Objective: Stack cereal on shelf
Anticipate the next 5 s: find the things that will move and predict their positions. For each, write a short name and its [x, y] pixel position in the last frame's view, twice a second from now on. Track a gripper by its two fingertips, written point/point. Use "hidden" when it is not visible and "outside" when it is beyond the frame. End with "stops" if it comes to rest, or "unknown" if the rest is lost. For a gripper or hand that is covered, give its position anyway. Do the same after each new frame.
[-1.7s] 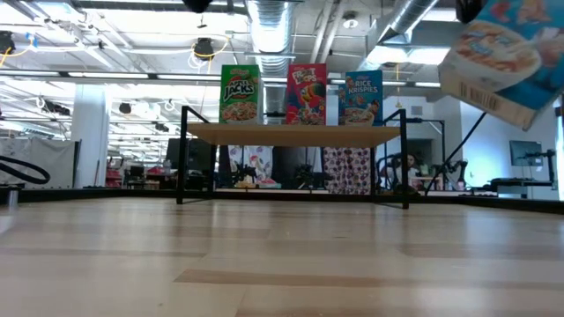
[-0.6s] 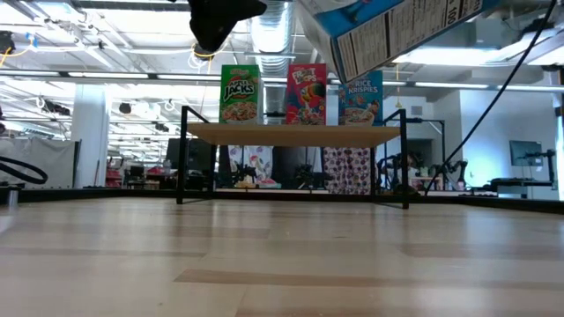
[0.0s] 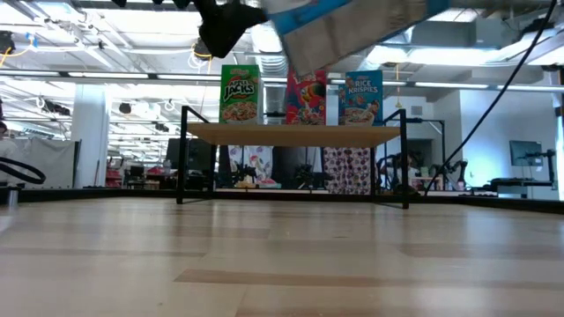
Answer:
blue Rice Krispies box: [347, 4] [323, 6] [311, 8] [313, 10] [312, 8] [311, 5] [309, 3] hidden hidden hidden hidden
robot's left gripper: [269, 13]/outside [269, 22]/outside [275, 45]/outside [286, 38]/outside [283, 33]/outside [280, 24]/outside [278, 23]/outside [278, 9]/outside outside outside outside
robot's right gripper: outside outside/[351, 3] outside outside outside outside outside outside outside outside outside

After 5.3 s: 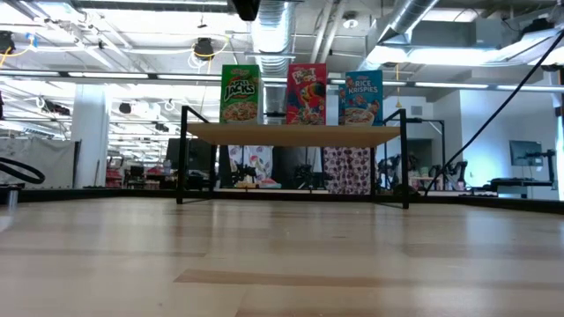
blue Rice Krispies box: hidden hidden hidden hidden hidden hidden hidden [357, 34] [368, 58] [358, 47] [354, 46]
robot's left gripper: outside outside outside outside outside outside outside [243, 30]/[238, 4] [238, 45]/[233, 22] [237, 46]/[234, 22] [234, 51]/[230, 28]
robot's right gripper: outside outside outside outside outside outside outside [363, 26]/[367, 41] [376, 50]/[378, 61] [364, 33]/[365, 43] [361, 36]/[361, 46]

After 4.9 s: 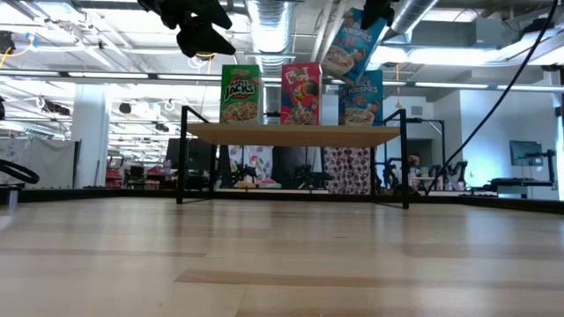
blue Rice Krispies box: [354, 46] [356, 51] [365, 66] [367, 72] [365, 72] [365, 74] [364, 67] [398, 63] [372, 81] [373, 84] [379, 85]
robot's right gripper: [361, 36]/[361, 46] [361, 38]/[362, 48] [371, 61]/[372, 69] [371, 64]/[371, 72] [369, 64]/[369, 72] [369, 65]/[369, 73] [369, 56]/[368, 65] [404, 52]/[402, 62] [378, 70]/[376, 76] stops

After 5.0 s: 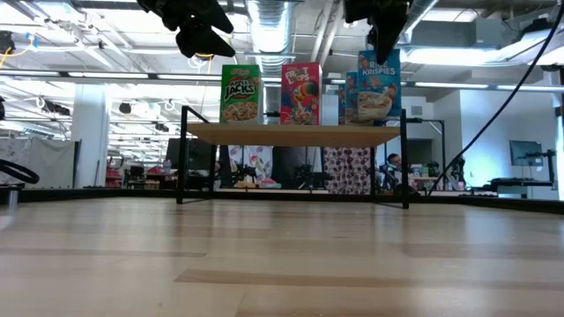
blue Rice Krispies box: [379, 85] [374, 92] [371, 88] [369, 83] [368, 83] [368, 83] [370, 89] [371, 94] stops
robot's right gripper: [379, 70]/[376, 78] [374, 80]/[372, 85] [375, 81]/[373, 86] [376, 82]/[373, 86] [368, 73]/[366, 77] [369, 73]/[366, 77] [368, 73]/[366, 77] [368, 74]/[366, 77] [366, 68]/[365, 72] [361, 58]/[361, 62] [367, 34]/[367, 44]

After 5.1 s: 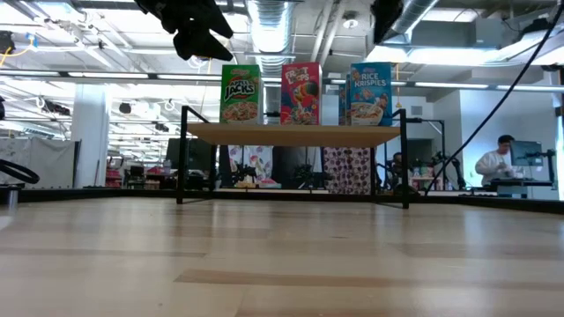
robot's left gripper: [231, 57]/[231, 37] [231, 57]/[231, 37] [231, 57]/[231, 37] [231, 57]/[231, 37] [231, 57]/[231, 37] [225, 48]/[222, 28] [211, 59]/[205, 42] [208, 62]/[202, 45] stops
robot's right gripper: [371, 39]/[371, 49] [388, 72]/[387, 79] [382, 80]/[384, 85] [382, 75]/[383, 82] [378, 62]/[379, 73] [317, 24]/[323, 41] [301, 47]/[310, 59] [297, 75]/[307, 80] stops

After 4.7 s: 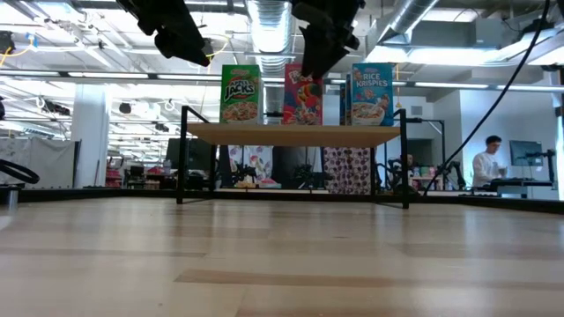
robot's left gripper: [208, 63]/[203, 47] [204, 63]/[198, 45] [164, 35]/[148, 5] [138, 22]/outside [136, 43]/[104, 14] [137, 49]/[106, 24] [144, 73]/[115, 51] [144, 76]/[115, 54] [144, 88]/[118, 71] [137, 75]/[105, 53] [138, 94]/[113, 77]
robot's right gripper: [302, 82]/[314, 84] [296, 61]/[308, 66] [311, 18]/[317, 25] [344, 19]/[349, 27] [376, 35]/[377, 47] [399, 51]/[396, 65] [416, 81]/[412, 97] [427, 96]/[422, 112] [432, 113]/[427, 127] [428, 105]/[425, 118] [429, 112]/[427, 125]

